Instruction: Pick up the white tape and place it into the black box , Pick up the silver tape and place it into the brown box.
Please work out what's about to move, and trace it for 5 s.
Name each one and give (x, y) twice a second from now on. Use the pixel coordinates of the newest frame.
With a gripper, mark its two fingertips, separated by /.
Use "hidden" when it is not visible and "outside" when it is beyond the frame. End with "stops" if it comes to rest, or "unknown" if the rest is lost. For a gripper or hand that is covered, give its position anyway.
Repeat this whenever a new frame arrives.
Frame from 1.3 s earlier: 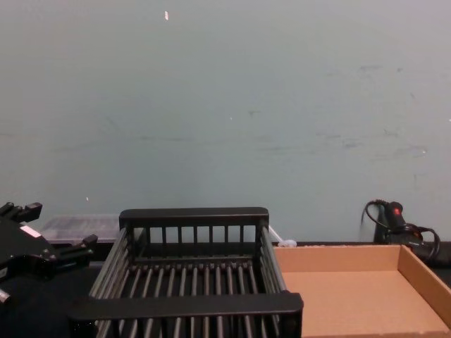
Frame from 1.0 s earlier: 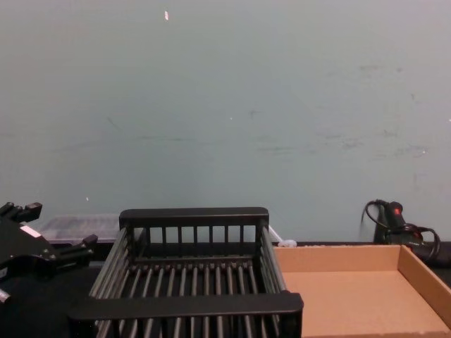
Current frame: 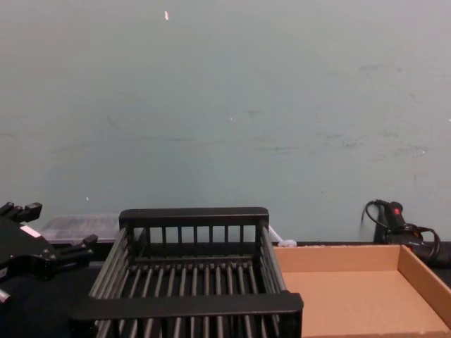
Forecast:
white tape roll: hidden hidden hidden hidden (448, 336) (442, 318) (427, 297) (402, 275) (370, 258) (342, 248) (314, 237)
right gripper: outside outside outside outside outside outside outside (416, 259)/(425, 252) (384, 242)/(393, 235) (357, 232)/(367, 226) (330, 221)/(340, 215)

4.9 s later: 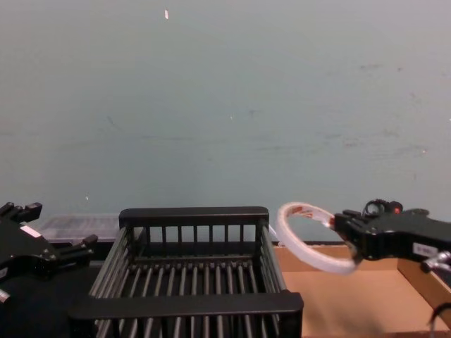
white tape roll: (317, 238) (291, 228) (266, 223) (245, 224) (232, 226) (227, 226) (227, 261) (225, 288) (224, 292) stops
right gripper: (333, 223)/(344, 216) (308, 213)/(318, 207) (283, 207)/(293, 201) (261, 207)/(270, 201) (247, 208)/(256, 202) (241, 207)/(250, 202) (236, 209)/(253, 199) (228, 214)/(260, 195) (228, 214)/(270, 190) (238, 214)/(284, 189) (253, 215)/(301, 192)

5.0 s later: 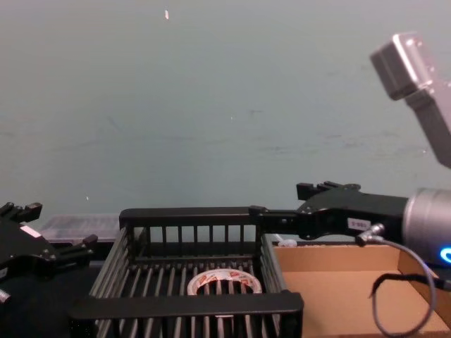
right gripper: (252, 214)/(300, 191) (275, 236)/(323, 211) (296, 278)/(342, 248) (317, 320)/(361, 285) (331, 337)/(376, 319) outside outside outside outside outside outside

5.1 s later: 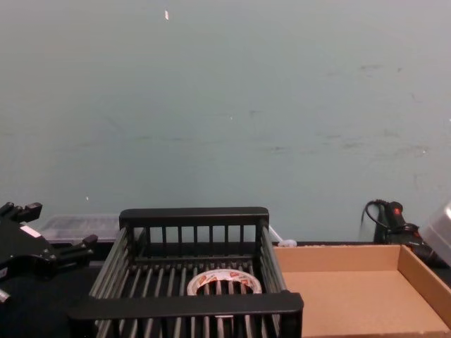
silver tape roll: hidden hidden hidden hidden hidden hidden hidden (344, 336) (357, 307) (356, 291) (362, 265)
right gripper: outside outside outside outside outside outside (341, 337)/(354, 337) (351, 321)/(363, 308) (364, 287)/(377, 275) (364, 272)/(376, 261) (371, 248)/(383, 240)

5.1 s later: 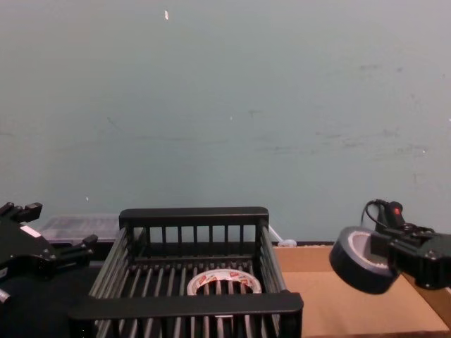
silver tape roll: (364, 260) (370, 254) (376, 251) (372, 261) (371, 267) (371, 282) (369, 303) stops
right gripper: (373, 244)/(384, 235) (378, 240)/(389, 232) (384, 238)/(394, 231) (380, 249)/(390, 241) (377, 254)/(388, 247) (375, 254)/(390, 246) (364, 256)/(399, 246) (359, 256)/(407, 244) (362, 250)/(409, 238) (368, 253)/(417, 238) (375, 258)/(426, 239)

